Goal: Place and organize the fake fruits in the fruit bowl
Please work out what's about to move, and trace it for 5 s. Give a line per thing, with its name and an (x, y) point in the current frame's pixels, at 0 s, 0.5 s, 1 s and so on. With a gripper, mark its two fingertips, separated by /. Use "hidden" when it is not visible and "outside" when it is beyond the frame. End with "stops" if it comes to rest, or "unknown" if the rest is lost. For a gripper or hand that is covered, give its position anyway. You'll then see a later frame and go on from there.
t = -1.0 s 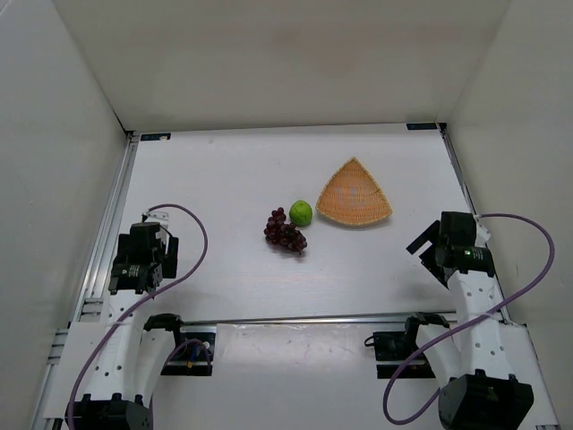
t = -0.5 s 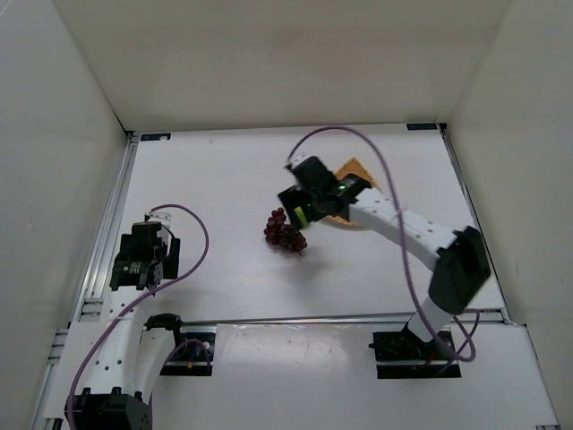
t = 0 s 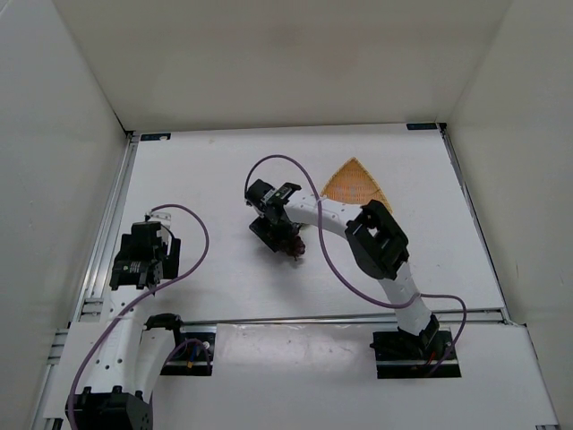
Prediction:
dark red grape bunch: (285, 236) (297, 229) (348, 202) (352, 197) stops
round green fruit: (304, 214) hidden (304, 214) (304, 214) (304, 214) (301, 216) (301, 209) (373, 187) (381, 192) stops
robot's left gripper: (132, 266)/(164, 268) (132, 266)/(165, 268) (140, 251)/(172, 258) (189, 216)/(214, 230) (211, 231)/(234, 246) (199, 238)/(224, 251) (198, 237)/(223, 249) (197, 239)/(222, 251) (196, 239)/(221, 251) (191, 238)/(217, 249) (156, 233)/(187, 238)
robot's right gripper: (278, 248)/(296, 230) (290, 233)/(298, 227) (355, 184)/(367, 186) (346, 187)/(376, 190) (292, 197)/(321, 193) (294, 212)/(310, 209) (292, 206)/(309, 203) (367, 178)/(385, 184) (375, 185)/(393, 192) (386, 165)/(415, 177) (430, 226)/(456, 248)

